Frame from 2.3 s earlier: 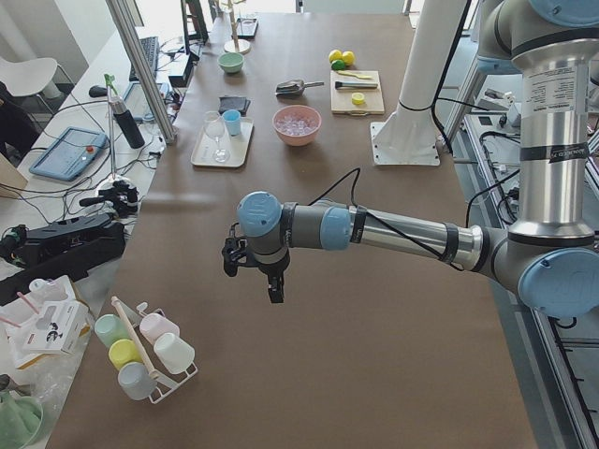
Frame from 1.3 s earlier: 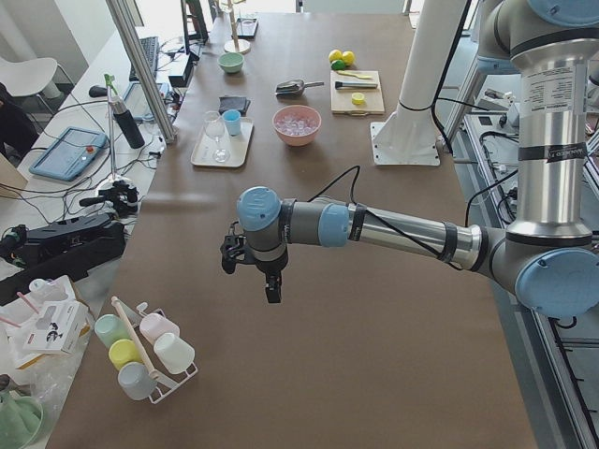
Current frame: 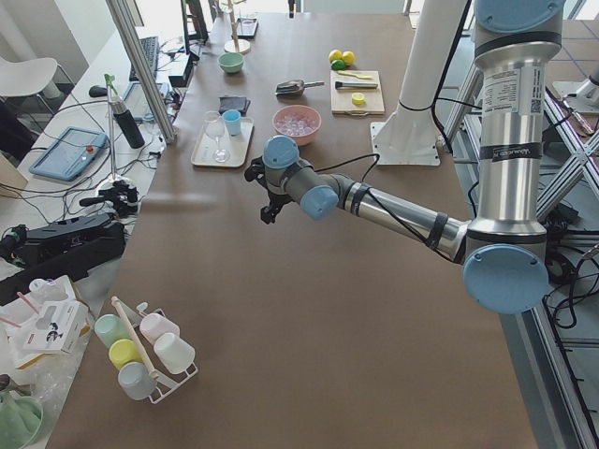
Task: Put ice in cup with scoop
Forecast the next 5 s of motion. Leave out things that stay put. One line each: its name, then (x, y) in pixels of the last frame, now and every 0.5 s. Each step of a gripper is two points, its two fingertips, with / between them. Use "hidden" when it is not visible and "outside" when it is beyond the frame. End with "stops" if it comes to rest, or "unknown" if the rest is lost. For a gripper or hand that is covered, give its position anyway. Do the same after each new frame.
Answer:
robot's left gripper: (270, 228)/(289, 207) (279, 201)/(300, 186) (295, 186)/(318, 176) (296, 181)/(318, 172) (291, 179)/(313, 171) (288, 166)/(310, 160) (285, 164)/(307, 158) (282, 164)/(304, 160) (277, 162)/(299, 162) (275, 153)/(297, 155) (276, 150)/(298, 152)
robot's right gripper: (294, 13)/(293, 4) (292, 37)/(293, 29) (302, 66)/(303, 57) (314, 87)/(315, 77) (320, 92)/(320, 82) (322, 91)/(321, 81) (322, 91)/(321, 81) (321, 91)/(320, 82) (320, 90)/(320, 82) (320, 88)/(319, 85) (316, 84)/(316, 81)

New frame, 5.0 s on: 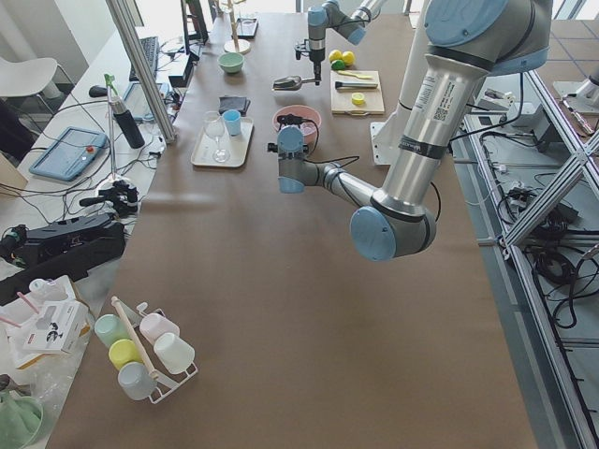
metal scoop: (291, 83) (286, 71) (282, 59) (285, 56) (293, 60) (302, 68) (311, 77) (312, 84) (311, 91) (310, 98) (307, 104)
robot's left gripper: (276, 150)/(298, 152) (278, 150)/(300, 151) (284, 152)/(305, 153) (289, 152)/(310, 153) stops
robot's right gripper: (317, 85)/(317, 82) (308, 63)/(307, 61) (305, 51)/(303, 49) (313, 44)/(311, 42) (319, 39)/(317, 36) (325, 48)/(321, 46) (333, 51)/(329, 50) (328, 55)/(324, 53) (327, 61)/(323, 59) (328, 69)/(324, 67) (324, 77)/(320, 76)

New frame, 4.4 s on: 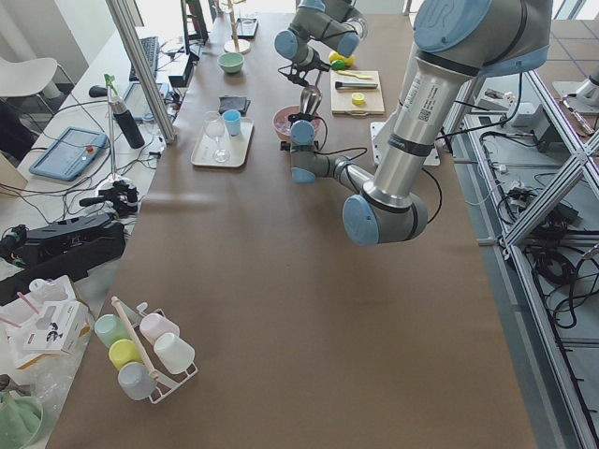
metal scoop: (311, 97) (308, 103) (306, 107) (305, 109) (304, 111) (304, 113) (304, 114) stops
robot's right gripper: (328, 67)/(324, 65) (325, 76)/(321, 74) (320, 85)/(316, 84) (317, 89)/(313, 88) (318, 91)/(314, 90) (317, 95)/(313, 94) (316, 97)/(312, 96) (315, 99)/(311, 98) stops

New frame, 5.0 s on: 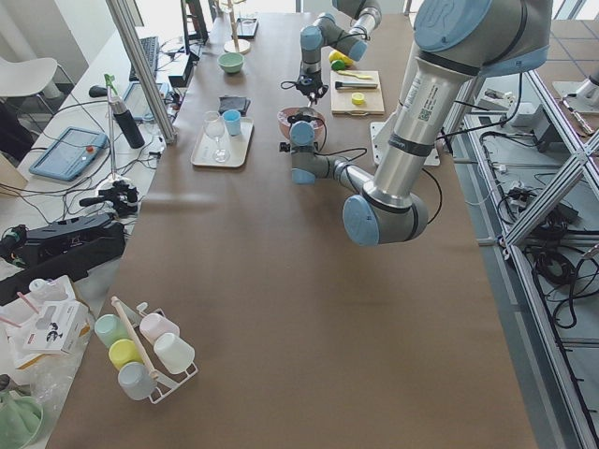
metal scoop: (308, 116) (310, 114) (311, 113) (313, 111) (312, 109) (310, 106) (300, 100) (292, 95) (285, 92) (278, 87) (270, 84)
clear ice cubes: hidden hidden hidden (312, 114) (312, 112) (310, 109) (299, 103) (290, 97) (283, 93) (276, 89) (268, 86)
robot's left gripper: (287, 150)/(308, 151) (287, 150)/(308, 150) (287, 150)/(308, 151) (287, 151)/(308, 151) (286, 151)/(307, 151) (284, 150)/(305, 150) (282, 149)/(303, 150) (280, 150)/(301, 150) (277, 153)/(299, 152) (277, 155)/(299, 154) (270, 161)/(292, 159)
robot's right gripper: (316, 103)/(311, 102) (317, 102)/(313, 101) (318, 100)/(314, 100) (320, 99)/(316, 99) (320, 99)/(316, 99) (317, 97)/(313, 96) (312, 92)/(308, 92) (306, 88)/(301, 88) (302, 90)/(298, 89) (299, 84)/(296, 83) (300, 74)/(296, 72)

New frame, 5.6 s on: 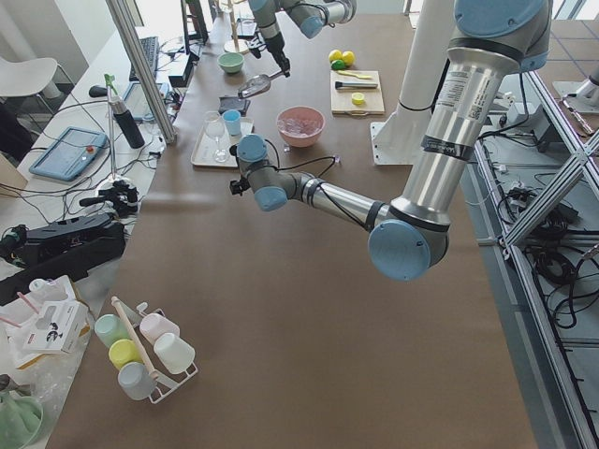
metal scoop: (257, 85) (254, 88) (250, 91) (248, 93) (250, 93) (250, 95) (251, 97) (251, 97) (251, 97) (252, 95) (258, 79)
clear ice cubes: (255, 87) (251, 90) (247, 93) (244, 95) (245, 96) (243, 99) (240, 103) (236, 107) (233, 112) (229, 116) (229, 116)
robot's left gripper: (239, 195)/(263, 187) (221, 233)/(244, 218) (229, 279)/(246, 254) (243, 318)/(254, 285) (261, 340)/(266, 304) (277, 352)/(279, 315) (282, 360)/(281, 322) stops

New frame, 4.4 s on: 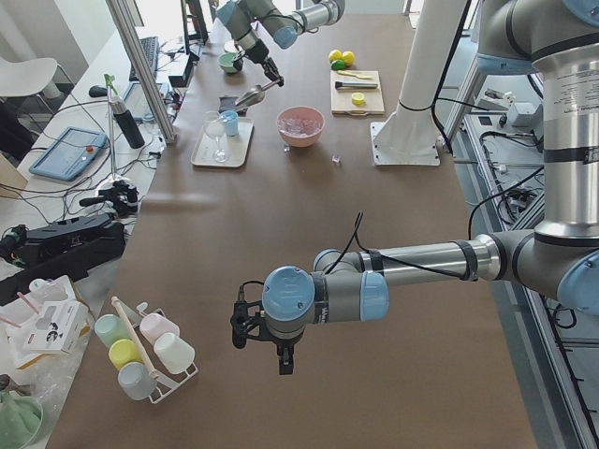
metal scoop: (251, 97) (257, 81) (263, 66) (269, 51) (276, 58) (282, 65) (287, 73) (293, 81) (295, 85) stops
robot's right gripper: (283, 84)/(283, 82) (285, 83)/(285, 81) (291, 64)/(290, 62) (302, 46)/(301, 43) (306, 52)/(307, 50) (309, 67)/(309, 65) (315, 73)/(315, 71) (319, 80)/(319, 78) (322, 85)/(322, 83) stops

